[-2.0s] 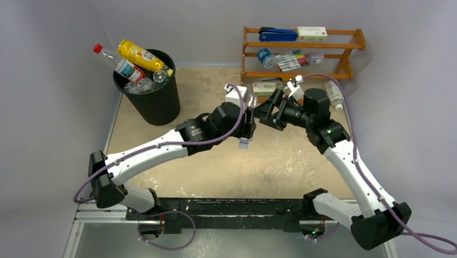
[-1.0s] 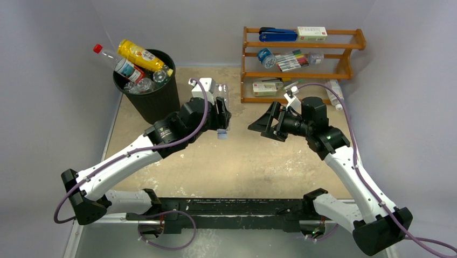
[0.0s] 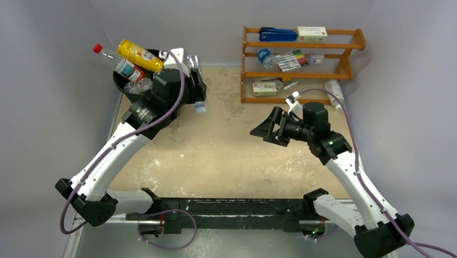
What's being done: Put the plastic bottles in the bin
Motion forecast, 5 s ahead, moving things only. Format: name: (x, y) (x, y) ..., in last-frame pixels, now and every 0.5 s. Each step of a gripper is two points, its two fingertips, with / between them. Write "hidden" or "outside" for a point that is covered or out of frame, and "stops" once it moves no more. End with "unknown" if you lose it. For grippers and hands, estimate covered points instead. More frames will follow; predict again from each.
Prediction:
clear unlabeled plastic bottle: (196, 82) hidden hidden hidden hidden hidden (119, 73) (117, 74) stops
robot's left gripper: (191, 87)/(205, 86) (157, 63)/(171, 60) (121, 60)/(136, 54) (111, 66)/(125, 60) (113, 71)/(126, 65) (117, 78)/(132, 71) (110, 72)/(130, 63) (106, 60)/(127, 50) (126, 87)/(138, 82) (131, 83)/(138, 80) (139, 87)/(145, 84)
robot's right gripper: (251, 132)/(263, 138) (253, 136)/(265, 142) (256, 141)/(267, 146) (256, 144)/(267, 149) (256, 147)/(268, 153) (256, 148)/(267, 153) (255, 146)/(267, 152) (255, 147)/(266, 153) (254, 151)/(265, 157) stops

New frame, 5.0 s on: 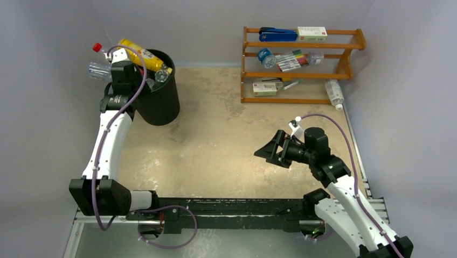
robot's left gripper: (139, 87)/(145, 85) (119, 80)/(137, 72) (72, 83)/(92, 67) (95, 84)/(111, 70) (87, 75)/(105, 59) (116, 85)/(134, 71) (151, 86)/(168, 77) (175, 102)/(193, 97) (175, 107)/(193, 102) stops
robot's right gripper: (255, 153)/(266, 159) (254, 150)/(265, 157) (254, 149)/(264, 156) (252, 149)/(263, 156) (251, 139)/(262, 145) (294, 86)/(309, 98) (328, 98)/(344, 112) (336, 106)/(353, 116) (338, 104)/(350, 108) (336, 102)/(346, 104) (334, 104)/(341, 106)

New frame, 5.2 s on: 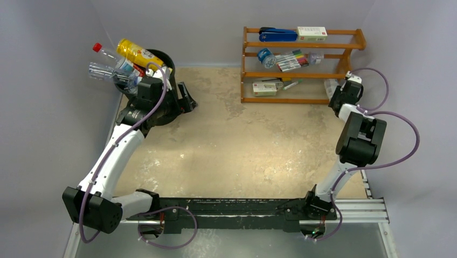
plastic bottle with white label and white cap: (333, 93) (333, 93) (322, 104) (293, 111) (273, 116) (264, 119) (254, 126) (244, 127) (232, 123) (220, 120) (217, 118)
robot's left gripper: (178, 109)/(197, 104) (176, 109)/(195, 104) (174, 112)/(194, 106) (176, 110)/(196, 104) (186, 112)/(204, 105) (188, 117)/(205, 110) (190, 124)/(206, 116) (197, 124)/(209, 113) (200, 120)/(209, 108) (199, 116)/(206, 103) (199, 114)/(204, 104)
robot's right gripper: (334, 103)/(341, 105) (333, 102)/(340, 105) (327, 111)/(332, 115) (297, 118)/(302, 121) (285, 131)/(289, 134) (281, 133)/(285, 136) (274, 138)/(277, 140) (266, 138)/(269, 140) (255, 133)/(257, 135) (244, 132)/(246, 133) (241, 131)/(243, 133)

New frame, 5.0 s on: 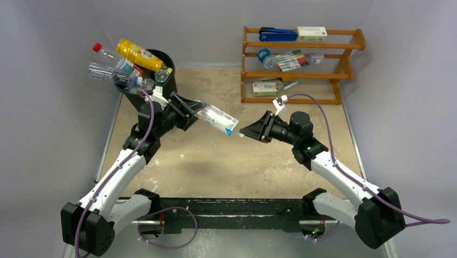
plastic bottle with white label and white cap: (217, 118) (213, 121) (211, 116) (209, 108) (197, 92) (168, 74) (148, 62) (142, 57) hidden hidden hidden
robot's left gripper: (199, 115)/(205, 104) (197, 115)/(203, 105) (195, 110)/(202, 100) (191, 98)/(201, 89) (179, 76)/(193, 68) (143, 59)/(160, 50) (115, 45)/(134, 35) (112, 40)/(131, 30) (113, 43)/(131, 34) (124, 57)/(140, 50) (124, 58)/(141, 50)
robot's right gripper: (240, 131)/(242, 132) (238, 130)/(240, 132) (238, 130)/(242, 133) (239, 134)/(246, 137) (241, 138)/(248, 141) (242, 141)/(249, 144) (244, 143)/(251, 146) (244, 146)/(251, 149) (244, 149)/(252, 153) stops

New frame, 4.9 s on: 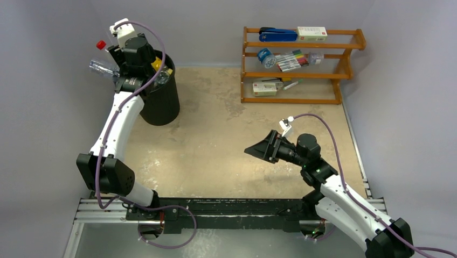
robot's left gripper: (124, 58)/(141, 50) (124, 59)/(143, 51) (123, 62)/(144, 53) (116, 56)/(139, 46) (102, 41)/(128, 28) (87, 50)/(114, 33) (126, 95)/(148, 83) (163, 127)/(180, 118) (163, 133)/(181, 125) (145, 132)/(164, 126) (142, 127)/(160, 121)
robot's right gripper: (245, 150)/(252, 153) (245, 151)/(252, 154) (245, 151)/(252, 154) (245, 151)/(252, 154) (246, 151)/(253, 154) (246, 152)/(254, 155) (249, 136)/(260, 138) (265, 109)/(282, 113) (290, 109)/(308, 116) (309, 110)/(328, 118) (311, 109)/(331, 116)

